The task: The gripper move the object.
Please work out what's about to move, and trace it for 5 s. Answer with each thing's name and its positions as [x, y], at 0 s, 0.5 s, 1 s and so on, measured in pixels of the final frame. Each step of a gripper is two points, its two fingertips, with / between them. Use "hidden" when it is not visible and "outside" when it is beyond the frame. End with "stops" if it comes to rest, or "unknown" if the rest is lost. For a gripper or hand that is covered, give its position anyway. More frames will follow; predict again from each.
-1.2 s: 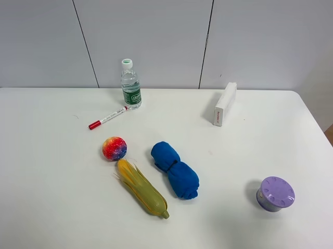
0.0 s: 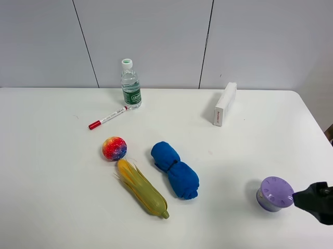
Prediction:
purple lidded round container: [275, 194] [275, 194] [275, 194] [275, 194] [275, 194] [273, 196] [268, 174] [261, 139] [212, 120] [171, 117] [153, 126]
black robot gripper: [295, 203]/[299, 195] [285, 200]/[291, 183] [276, 200]/[282, 183] [269, 201]/[274, 183] [264, 205]/[268, 187] [260, 208]/[263, 191] [254, 187]/[257, 171] [247, 153]/[251, 137] [201, 133]/[202, 118] [161, 129]/[161, 116] [144, 138]/[143, 125]

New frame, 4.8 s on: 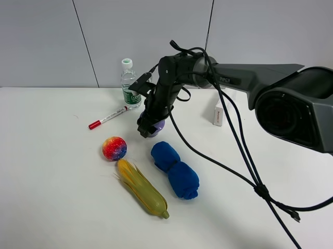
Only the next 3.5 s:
black robot gripper: [143, 135]/[142, 123] [144, 139]/[142, 126] [138, 128]/[133, 114] [192, 94]/[188, 82] [265, 53]/[265, 42] [312, 27]/[313, 17] outside outside

